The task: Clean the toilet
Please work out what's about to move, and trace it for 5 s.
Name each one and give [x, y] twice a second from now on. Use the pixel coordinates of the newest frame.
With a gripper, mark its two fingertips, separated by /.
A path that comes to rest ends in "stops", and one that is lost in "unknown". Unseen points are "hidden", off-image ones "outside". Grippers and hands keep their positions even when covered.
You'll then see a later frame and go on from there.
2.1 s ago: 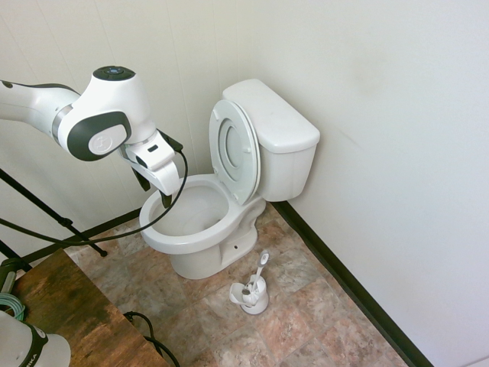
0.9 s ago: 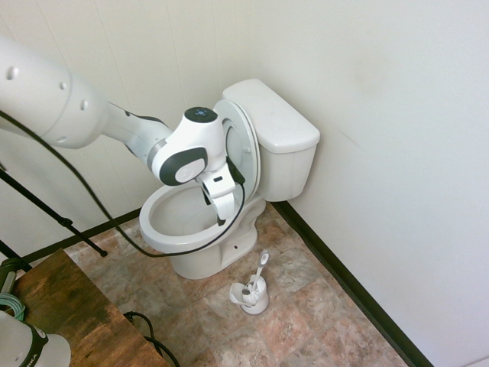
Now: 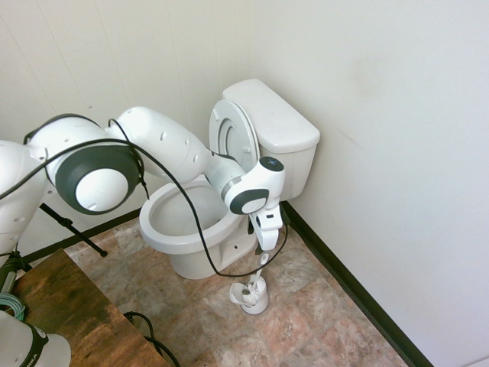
white toilet brush: [256, 278] [256, 278] [256, 278] [256, 278] [256, 278] [255, 278] [254, 273] [252, 263] [243, 245] [225, 222] [201, 201]
robot gripper: [250, 233]/[258, 255] [254, 249]/[261, 269] [258, 251]/[264, 270] [259, 253]/[264, 267] [261, 258]/[263, 262] [261, 258]/[262, 262] [258, 253]/[259, 257] [253, 243]/[254, 247] [239, 224]/[240, 228] [215, 197]/[217, 200] [185, 172]/[187, 175]

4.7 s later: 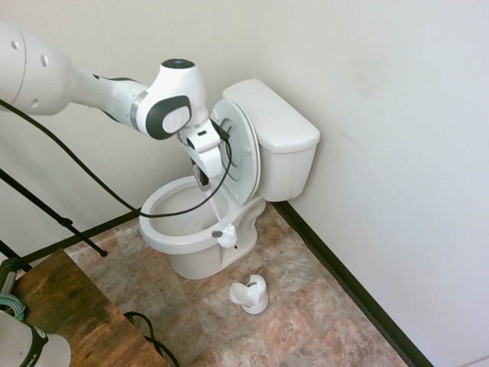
white toilet brush: [216, 209] [187, 193] [189, 189] [195, 186] [198, 187] [191, 192] [188, 203] [194, 211] [207, 212] [209, 196] [204, 193]
robot gripper: [203, 182]/[206, 185] [169, 163]/[171, 166] [175, 163]/[177, 166] [183, 164]/[186, 167] [186, 166]/[188, 169] [177, 172]/[179, 175] [172, 186]/[175, 189] [181, 197]/[183, 200] [200, 200]/[202, 203] [202, 178]/[205, 181] [197, 172]/[199, 176]

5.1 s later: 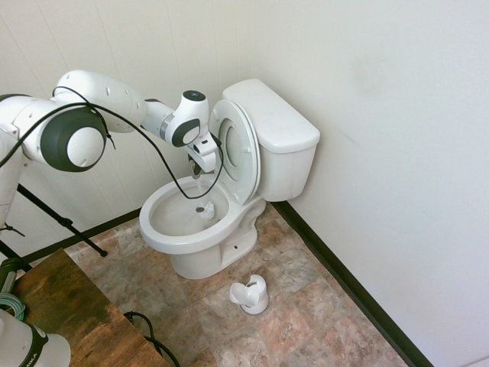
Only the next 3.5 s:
white toilet brush: [202, 192] [193, 180] [208, 193] [229, 226] [236, 251] [241, 263] [248, 272] [251, 277]
robot gripper: [195, 171]/[197, 174] [183, 158]/[186, 161] [198, 171]/[200, 174] [220, 203]/[222, 206] [231, 229]/[232, 233] [240, 244]/[242, 248] [249, 253]/[251, 257] [254, 258]/[256, 262]

